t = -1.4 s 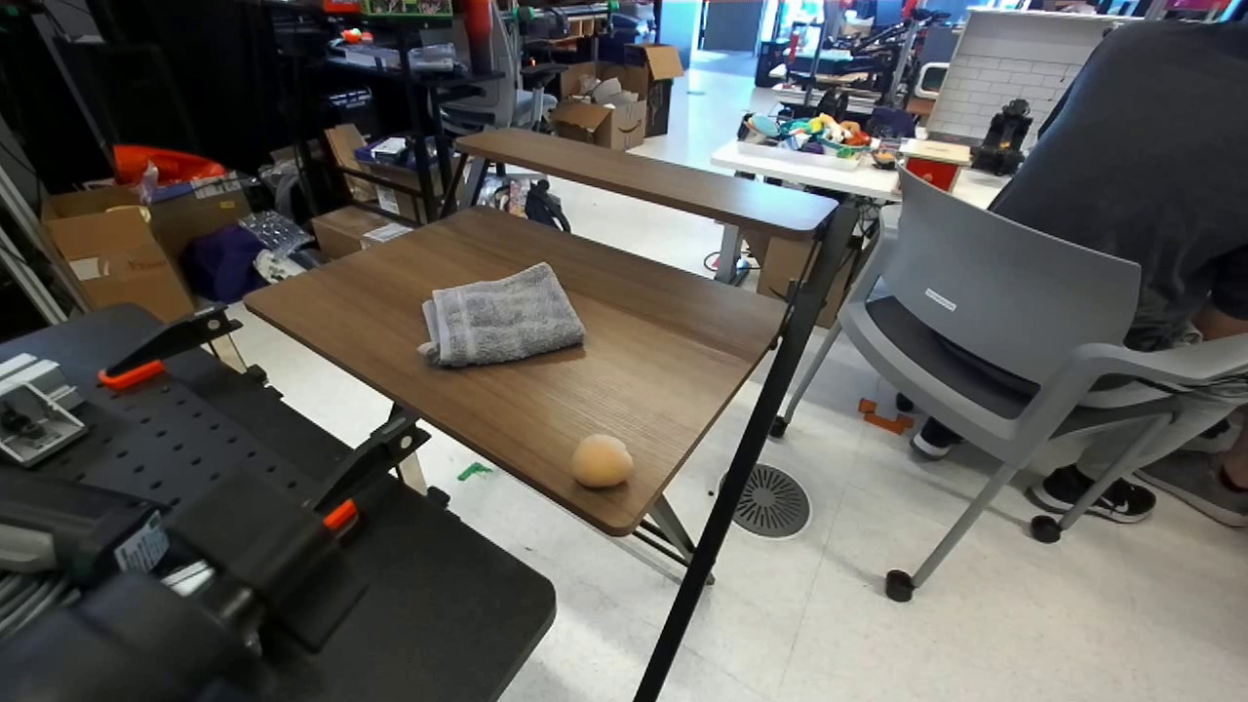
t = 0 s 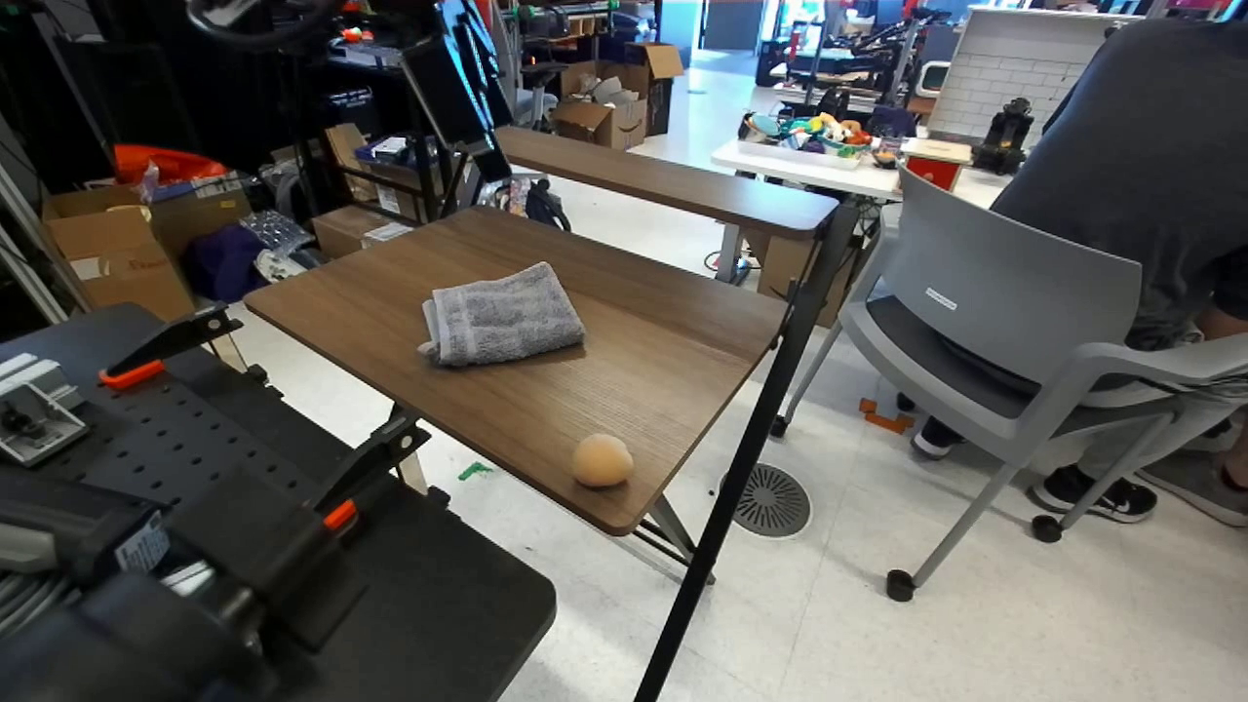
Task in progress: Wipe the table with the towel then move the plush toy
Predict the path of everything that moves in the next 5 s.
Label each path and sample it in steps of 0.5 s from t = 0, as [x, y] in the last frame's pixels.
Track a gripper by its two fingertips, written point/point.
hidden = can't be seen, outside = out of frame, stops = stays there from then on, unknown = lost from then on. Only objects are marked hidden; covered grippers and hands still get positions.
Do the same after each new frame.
gripper: [501, 173]/[504, 125] [493, 228]/[505, 194] [413, 263]/[414, 220] [402, 266]/[399, 221] [402, 265]/[398, 221] [420, 263]/[417, 216] [449, 265]/[408, 223] [471, 263]/[409, 223] [494, 266]/[433, 234] [530, 263]/[483, 242] [541, 310]/[500, 291]

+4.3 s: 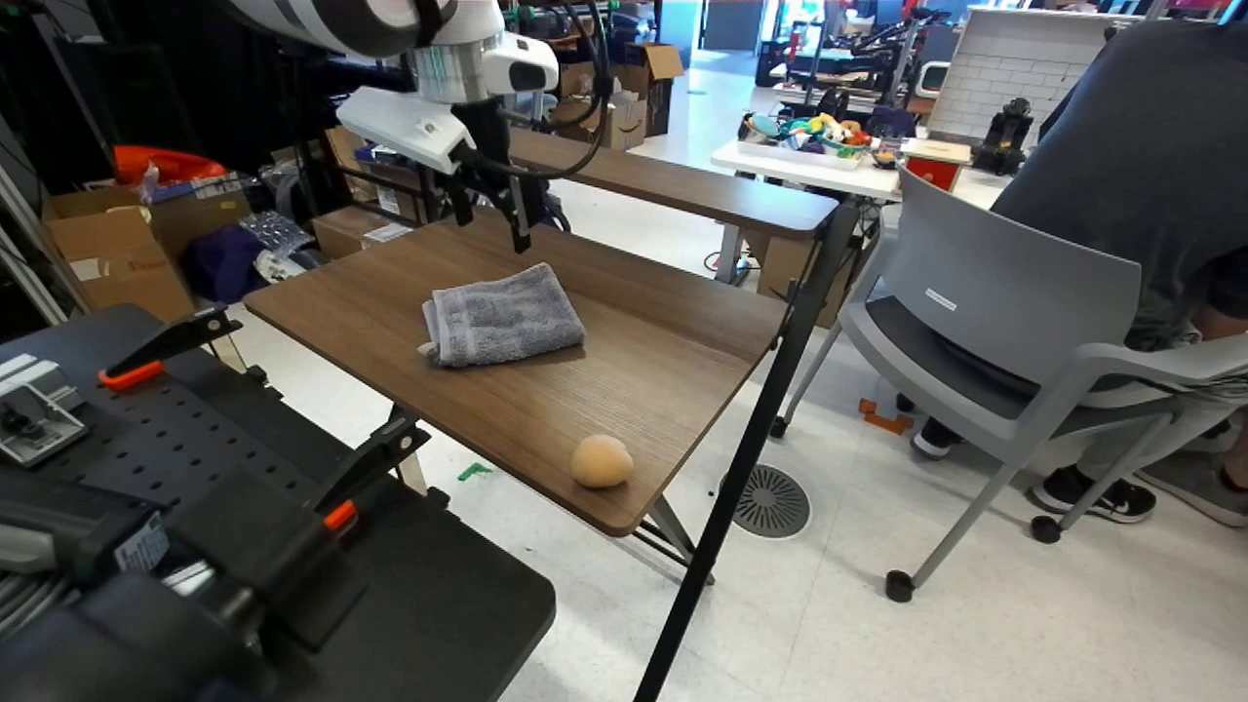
grey folded towel: [503, 318] [503, 318] [503, 320] [508, 323] [513, 331] [536, 332] [620, 333] [675, 339] [592, 278] [497, 246] [551, 286]
gripper: [523, 247]/[469, 223] [537, 300]/[495, 280] [541, 310]/[500, 291] [548, 314]/[507, 295] [552, 333]/[514, 313] [576, 351]/[549, 323] [659, 362]/[644, 322] [721, 372]/[714, 325] [612, 286]/[609, 238] [513, 257]/[511, 211] [580, 304]/[580, 260]

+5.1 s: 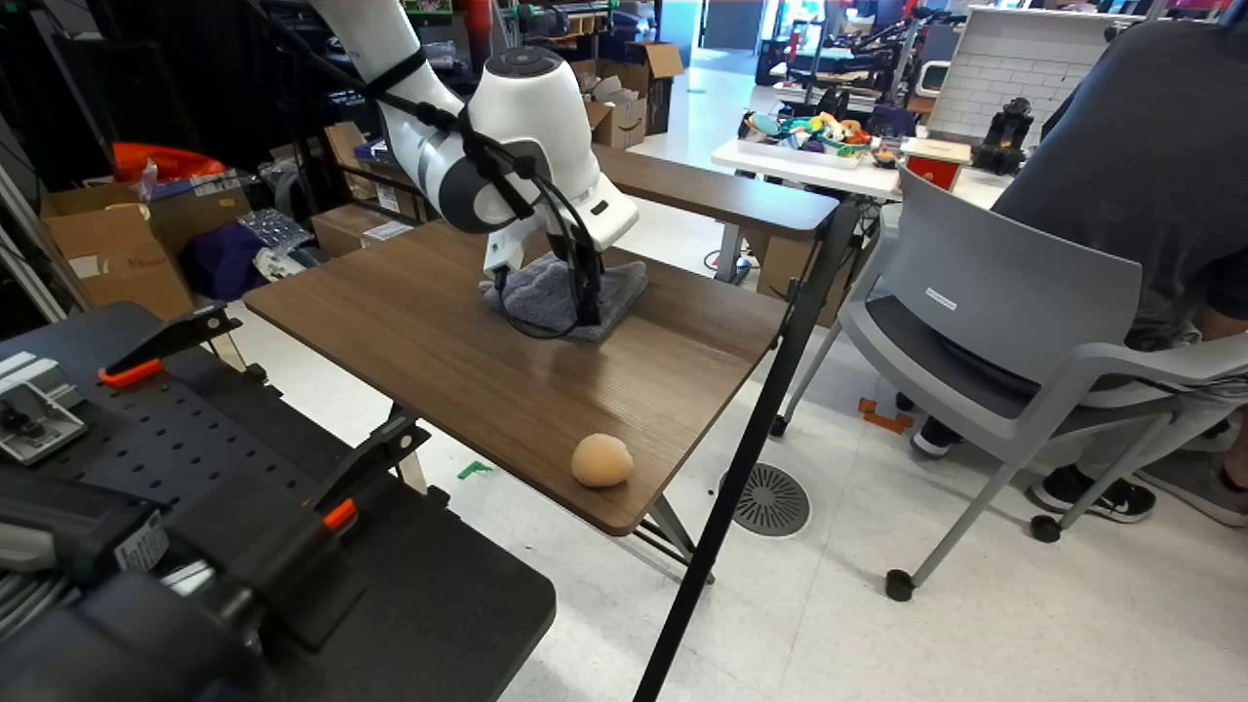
grey folded towel: [565, 296] [595, 338] [512, 324] [395, 288] [447, 296] [538, 315] [584, 323] [596, 313] [539, 271] [490, 251] [467, 253]
gripper: [598, 322]/[597, 277] [660, 385]/[653, 339] [565, 348]/[548, 309] [418, 300]/[395, 261] [485, 304]/[462, 267] [633, 365]/[607, 328] [691, 381]/[664, 341] [627, 318]/[607, 279] [574, 274]/[556, 235] [530, 262]/[515, 222] [498, 267]/[487, 227]

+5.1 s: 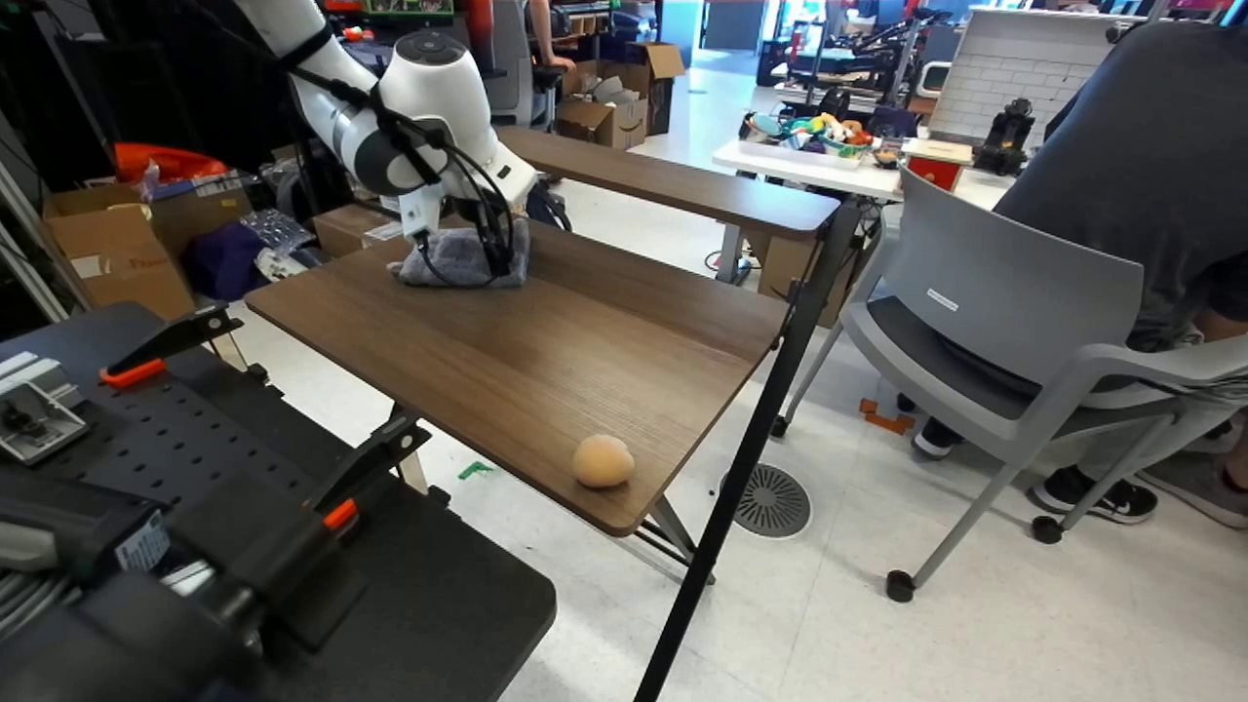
grey folded towel: [464, 255] [495, 301] [505, 310] stops
round tan plush toy: [601, 460] [601, 460] [601, 460] [601, 460] [601, 460] [601, 460] [601, 460] [601, 460] [601, 460] [599, 457] [604, 418]
gripper: [504, 274]/[494, 235] [535, 306]/[518, 270] [574, 273]/[540, 245] [613, 312]/[564, 297] [600, 322]/[556, 301] [603, 424]/[579, 385] [611, 452]/[592, 408] [599, 450]/[588, 397] [599, 458]/[589, 404] [596, 476]/[593, 427] [604, 449]/[604, 425]

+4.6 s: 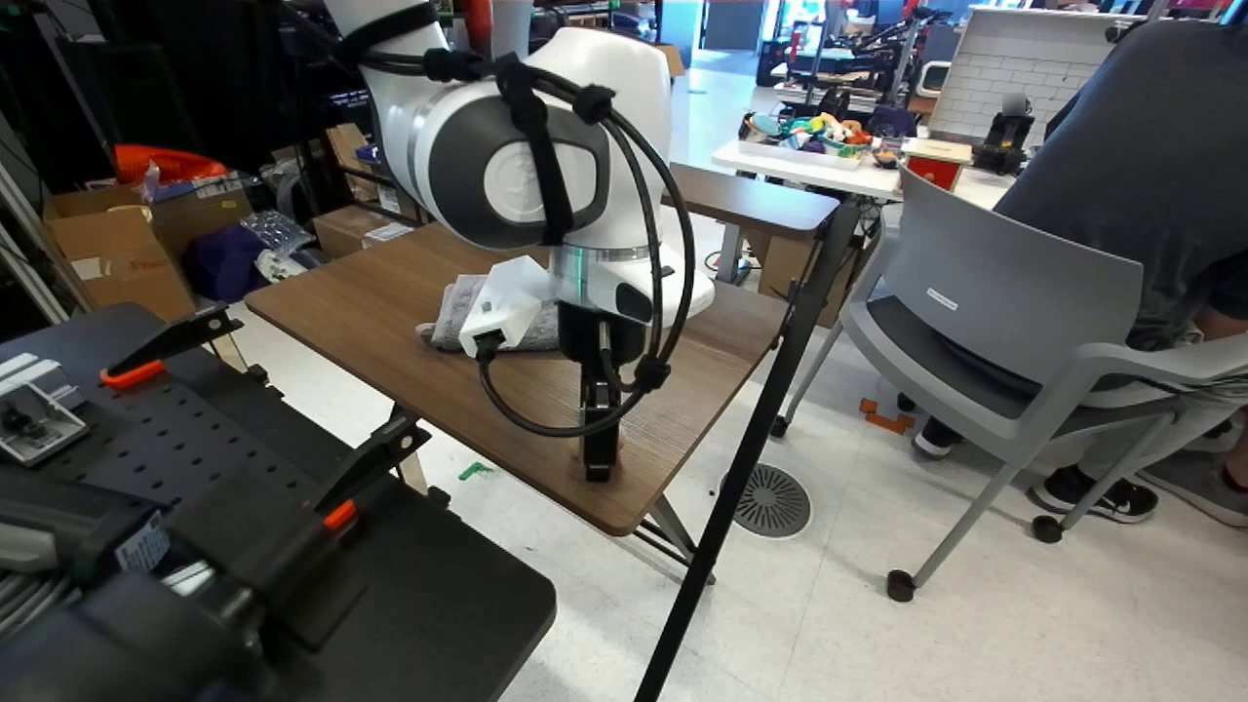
round tan plush toy: [599, 456] [606, 409] [558, 310] [509, 215] [503, 221] [497, 228] [493, 236] [491, 245] stops
gripper: [597, 476]/[595, 430] [605, 432]/[605, 415] [554, 304]/[555, 299] [510, 233]/[512, 229] [502, 265]/[503, 261] [505, 255]/[507, 251] [491, 232]/[493, 228] [491, 245]/[497, 232] [511, 274]/[523, 247] [567, 259]/[574, 242] [582, 279]/[587, 254]

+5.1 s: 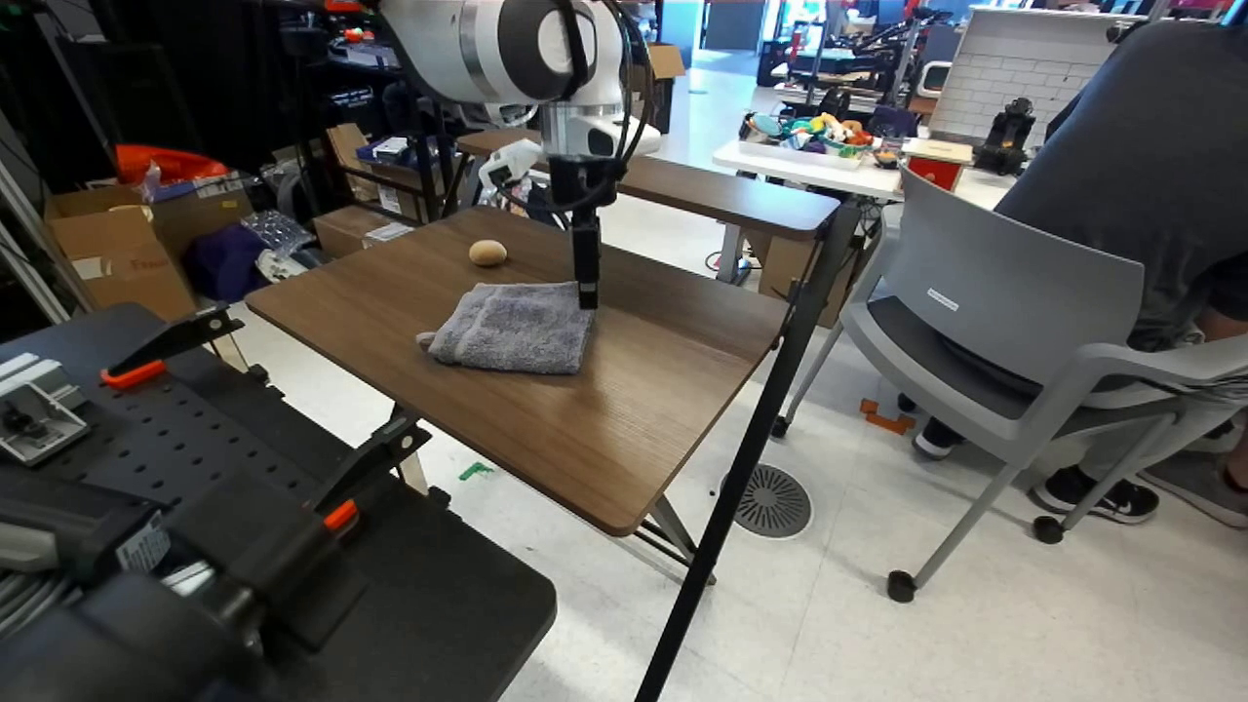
grey folded towel: [515, 328] [514, 328] [513, 328] [512, 327] [501, 318] [566, 309] [609, 310] [645, 318] [686, 349] [666, 353] [603, 355]
gripper: [589, 304]/[589, 279] [592, 330]/[587, 302] [574, 311]/[569, 277] [560, 316]/[554, 282] [528, 345]/[529, 312] [575, 342]/[591, 313] [623, 345]/[654, 320] [652, 351]/[685, 328] [694, 380]/[731, 360] [685, 375]/[707, 356] [626, 368]/[637, 352]

